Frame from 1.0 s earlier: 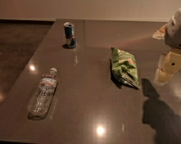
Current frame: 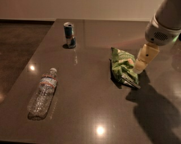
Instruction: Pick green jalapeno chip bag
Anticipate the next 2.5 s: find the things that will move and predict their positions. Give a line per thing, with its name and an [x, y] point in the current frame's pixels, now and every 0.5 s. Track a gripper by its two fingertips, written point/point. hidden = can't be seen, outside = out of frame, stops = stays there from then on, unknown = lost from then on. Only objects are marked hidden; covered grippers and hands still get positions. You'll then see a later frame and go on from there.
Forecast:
green jalapeno chip bag: [125, 68] [125, 68] [125, 68] [126, 66] [126, 63] [126, 61]
robot gripper: [136, 72]/[144, 47] [125, 67]/[136, 48] [117, 67]/[130, 51] [117, 67]/[130, 56] [118, 63]/[127, 56] [119, 59]/[124, 55]

